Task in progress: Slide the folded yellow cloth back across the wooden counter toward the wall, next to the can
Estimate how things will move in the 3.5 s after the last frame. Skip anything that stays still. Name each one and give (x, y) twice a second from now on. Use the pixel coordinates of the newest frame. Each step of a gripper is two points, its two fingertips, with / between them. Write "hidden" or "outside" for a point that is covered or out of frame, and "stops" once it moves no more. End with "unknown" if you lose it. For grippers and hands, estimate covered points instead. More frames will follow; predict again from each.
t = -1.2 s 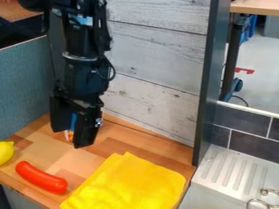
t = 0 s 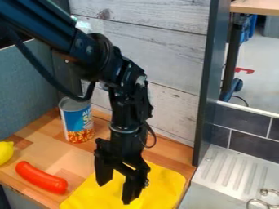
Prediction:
folded yellow cloth: (127, 191) (127, 191) (133, 184) (124, 169) (116, 154) (117, 154) (119, 153) (120, 152)
black robot gripper: (103, 185)/(129, 202) (112, 203)/(139, 207) (121, 199)/(146, 207) (114, 180)/(138, 189) (107, 162)/(129, 169) (111, 154)/(134, 162) (116, 147)/(139, 154) (120, 141)/(143, 148)

